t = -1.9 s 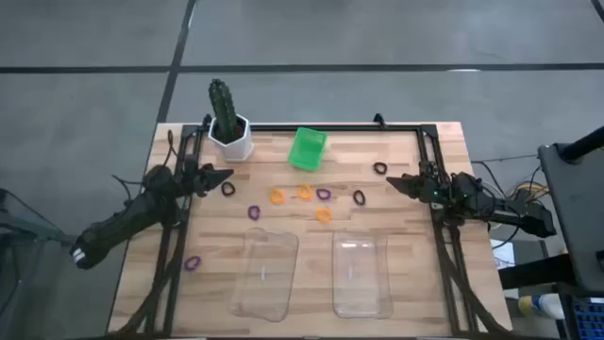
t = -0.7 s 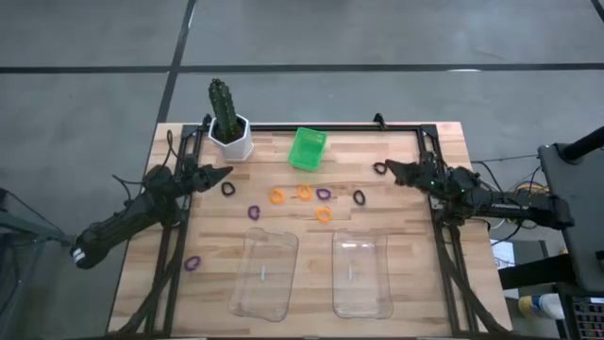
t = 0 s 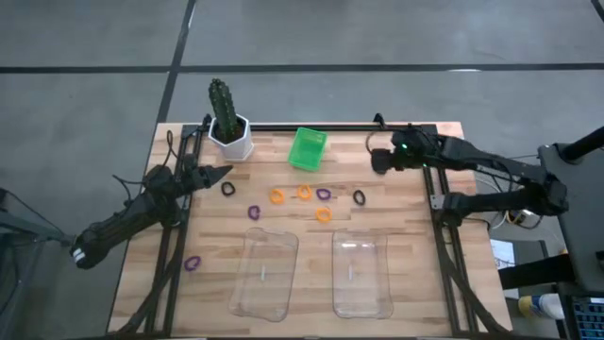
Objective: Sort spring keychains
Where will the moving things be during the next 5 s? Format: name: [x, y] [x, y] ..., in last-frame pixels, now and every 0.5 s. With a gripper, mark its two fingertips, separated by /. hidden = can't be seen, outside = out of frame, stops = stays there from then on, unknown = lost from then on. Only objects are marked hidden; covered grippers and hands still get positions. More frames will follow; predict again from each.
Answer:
black spring keychain: [379, 168] [379, 168] [379, 168] [379, 168] [379, 168] [380, 169] hidden hidden hidden [309, 148] [309, 150]
robot's right gripper: [375, 162]/[379, 161] [379, 167]/[388, 164] [384, 168]/[392, 165] [382, 169]/[388, 166] [381, 168]/[386, 165] [381, 165]/[382, 165] [372, 159]/[372, 159] [348, 137]/[348, 137] [322, 132]/[322, 132] [310, 145]/[310, 145] [311, 145]/[311, 145]

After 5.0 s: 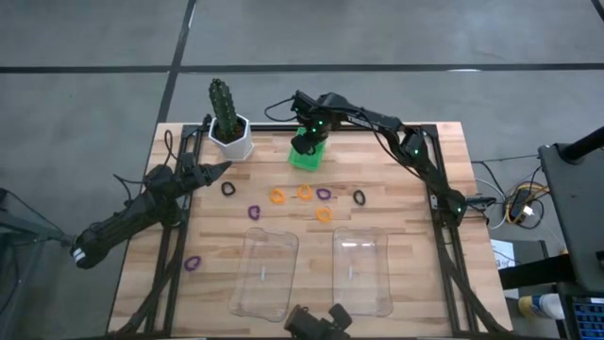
robot's right gripper: [311, 145]/[311, 145] [307, 151]/[311, 148] [314, 162]/[318, 159] [328, 164]/[328, 164] [358, 185]/[358, 185] [362, 196]/[369, 192] [361, 197]/[369, 193] [359, 194]/[366, 192] [361, 197]/[366, 194] [358, 193]/[358, 193] [352, 188]/[353, 188]

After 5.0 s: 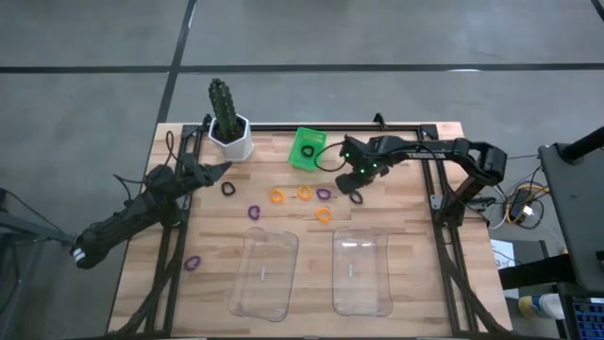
black spring keychain: [356, 197] [356, 197] [356, 197] [356, 197] hidden hidden hidden hidden [308, 157] hidden hidden
robot's right gripper: [352, 188]/[353, 188] [356, 192]/[363, 189] [356, 195]/[362, 192] [357, 199]/[362, 196] [361, 198]/[362, 198] [348, 190]/[348, 190] [319, 162]/[319, 162] [310, 157]/[310, 157] [308, 155]/[311, 154] [304, 163]/[312, 157] [299, 170]/[306, 162]

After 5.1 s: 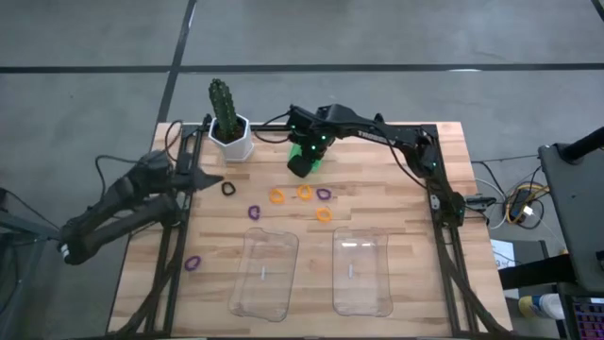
black spring keychain: [228, 189] [228, 189] hidden hidden hidden [228, 189] [228, 189] [227, 190] [232, 185] [242, 177] [273, 162]
robot's left gripper: [225, 179]/[225, 179] [227, 181]/[227, 181] [230, 188]/[233, 189] [230, 189]/[234, 192] [229, 192]/[233, 196] [231, 188]/[235, 192] [231, 190]/[235, 194] [231, 193]/[232, 194] [239, 185]/[239, 185] [257, 175]/[257, 175] [287, 159]/[287, 159]
robot's right gripper: [299, 170]/[307, 162] [303, 177]/[310, 168] [305, 175]/[312, 166] [308, 176]/[315, 167] [312, 178]/[319, 169] [313, 178]/[319, 169] [312, 178]/[319, 169] [312, 178]/[319, 169] [315, 173]/[322, 164] [329, 150]/[337, 141] [336, 145]/[345, 136]

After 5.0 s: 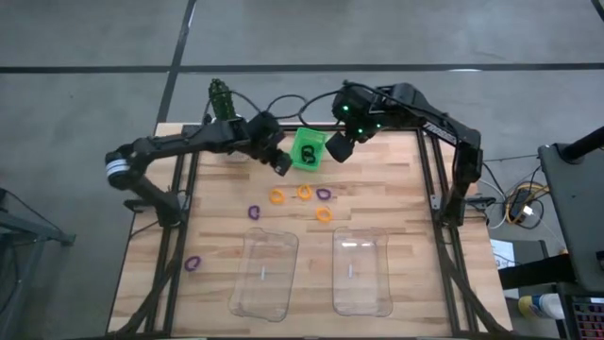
black spring keychain: [273, 162] [300, 161] [306, 161] [308, 161] [309, 161] [309, 161] [309, 161] [309, 161] [309, 161] [309, 161] hidden
robot's left gripper: [287, 159]/[287, 159] [307, 155]/[307, 155] [308, 152]/[310, 154] [311, 148]/[315, 151] [303, 146]/[305, 148] [276, 159]/[276, 160] [266, 161]/[266, 161] stops
robot's right gripper: [336, 145]/[345, 136] [340, 146]/[350, 137] [340, 146]/[350, 137] [342, 150]/[351, 140] [351, 157]/[352, 155] [341, 182]/[341, 182] [331, 197]/[335, 194] [322, 209]/[329, 204] [321, 216]/[328, 211] [324, 213]/[329, 209] [326, 213]/[329, 211]

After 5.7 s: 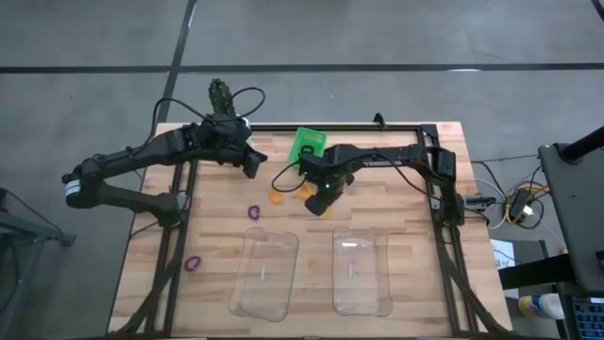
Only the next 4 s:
orange spring keychain: [323, 212] [327, 211] hidden hidden hidden [355, 272] stops
robot's left gripper: [266, 156]/[266, 156] [266, 156]/[266, 156] [266, 157]/[266, 157] [265, 155]/[265, 155] [265, 155]/[265, 155] [264, 166]/[264, 166] [271, 183]/[273, 187] [273, 187]/[274, 191] [276, 183]/[278, 188]
robot's right gripper: [326, 206]/[326, 206] [336, 215]/[336, 214] [362, 247]/[362, 247] [365, 260]/[366, 259] [356, 275]/[364, 268] [329, 246]/[336, 240] [329, 247]/[335, 242] stops

